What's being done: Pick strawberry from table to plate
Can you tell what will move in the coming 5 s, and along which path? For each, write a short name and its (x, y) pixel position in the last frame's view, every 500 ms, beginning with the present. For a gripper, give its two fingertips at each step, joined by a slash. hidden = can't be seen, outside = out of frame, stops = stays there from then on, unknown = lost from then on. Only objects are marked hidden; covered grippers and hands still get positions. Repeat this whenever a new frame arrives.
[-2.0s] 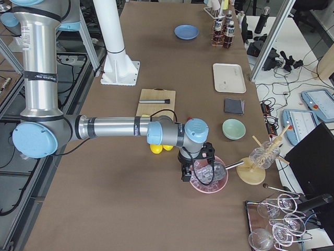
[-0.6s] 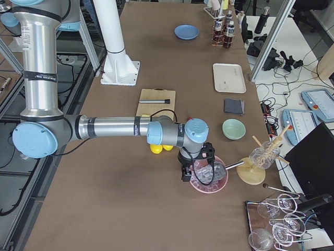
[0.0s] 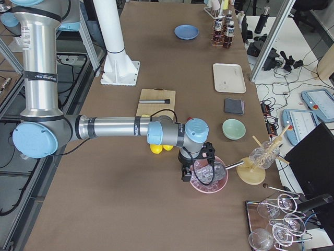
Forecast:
blue plate: (186, 32) (186, 32) (186, 32) (186, 32) (188, 32) (190, 32) (192, 33) (194, 41) (195, 51) (192, 60) (190, 69)
robot's left gripper: outside outside (196, 7)/(193, 11) (193, 20)/(190, 24) (191, 25)/(188, 28) (189, 28)/(188, 29) (192, 28)/(192, 28) (196, 34)/(196, 34) (194, 45)/(194, 46) (189, 56)/(189, 56) (190, 60)/(190, 60)
robot's right gripper: (182, 160)/(184, 178) (187, 155)/(190, 172) (193, 149)/(197, 165) (193, 147)/(197, 164) (193, 148)/(197, 164) (193, 148)/(197, 164) (193, 148)/(197, 164) (193, 146)/(197, 163) (195, 142)/(198, 159) (195, 138)/(199, 155) (199, 130)/(202, 146)

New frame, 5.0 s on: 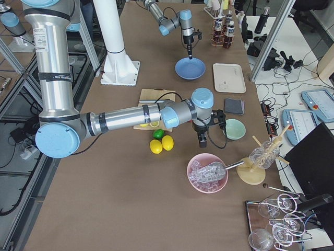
red strawberry: hidden hidden (190, 120) (190, 120) (190, 120) (190, 120) (190, 120) (190, 120) (191, 111) (194, 98) (194, 86)
robot's left gripper: (190, 60)/(190, 60) (189, 61)/(189, 62) (191, 52)/(190, 56) (198, 29)/(195, 33) (200, 6)/(196, 10) (199, 2)/(195, 6) (199, 2)/(195, 6) (198, 2)/(195, 6) (198, 2)/(195, 6) (198, 3)/(194, 7) (195, 5)/(192, 9)
robot's right gripper: (199, 130)/(202, 146) (200, 125)/(203, 140) (203, 117)/(204, 131) (203, 110)/(204, 122) (201, 107)/(202, 119) (196, 109)/(197, 119) (194, 113)/(194, 123) (191, 117)/(191, 125) (190, 118)/(190, 123) (194, 108)/(194, 112) (194, 82)/(193, 85)

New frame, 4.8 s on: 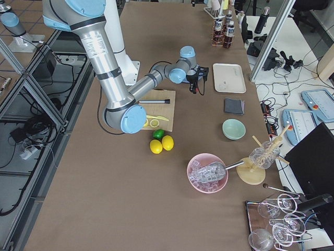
red strawberry: (195, 89) (192, 80) (188, 71) (187, 70) (186, 72) (186, 72) (186, 72) hidden hidden hidden (186, 72)
robot's left gripper: (196, 5)/(193, 8) (194, 6)/(191, 9) (193, 6)/(190, 9) (193, 6)/(190, 9) (193, 6)/(190, 9) (192, 6)/(189, 9) (190, 6)/(188, 9) (189, 0)/(187, 4) outside/(185, 2) stops
robot's right gripper: (196, 91)/(195, 94) (190, 72)/(188, 75) (189, 70)/(187, 72) (187, 72)/(185, 75) (187, 72)/(185, 75) (188, 70)/(184, 76) (193, 67)/(189, 75) (200, 76)/(197, 85) (205, 100)/(206, 112) (201, 135)/(206, 149) (190, 158)/(196, 175)

